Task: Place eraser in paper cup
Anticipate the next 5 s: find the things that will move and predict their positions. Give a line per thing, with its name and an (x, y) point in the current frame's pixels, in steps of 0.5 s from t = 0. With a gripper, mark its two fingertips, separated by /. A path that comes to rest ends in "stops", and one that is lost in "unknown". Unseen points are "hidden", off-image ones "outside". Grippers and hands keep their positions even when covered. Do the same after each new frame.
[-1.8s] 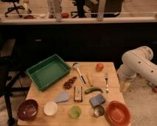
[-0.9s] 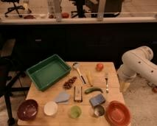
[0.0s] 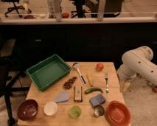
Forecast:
robot's right gripper: (121, 92)/(117, 74) (121, 92)/(116, 74) (118, 95)/(103, 80) (110, 95)/(92, 86) (110, 95)/(92, 86) (103, 91)/(86, 83) (95, 88)/(79, 82) (88, 90)/(73, 85) (86, 91)/(70, 88) (85, 89)/(69, 87) (84, 90)/(69, 88)

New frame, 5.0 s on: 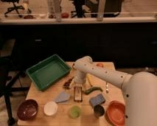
whiteboard eraser: (78, 94) (78, 94) (79, 93) (75, 92) (71, 91) (67, 91) (63, 91) (57, 92) (52, 98) (48, 105) (48, 107)
robot's right gripper: (84, 90)/(69, 88) (81, 91)/(73, 90) (79, 90)/(78, 90) (78, 88)/(77, 88) (71, 86)/(70, 86) (69, 86)/(68, 86) (67, 86)/(66, 86) (56, 87)/(55, 87) (51, 93)/(50, 93) (46, 101)/(44, 102) (46, 102)/(45, 102)

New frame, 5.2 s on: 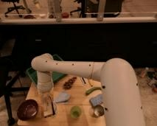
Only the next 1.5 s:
robot's right gripper: (47, 102)/(45, 103) (49, 103)/(48, 103) (53, 102)/(43, 104) (58, 100)/(38, 105)

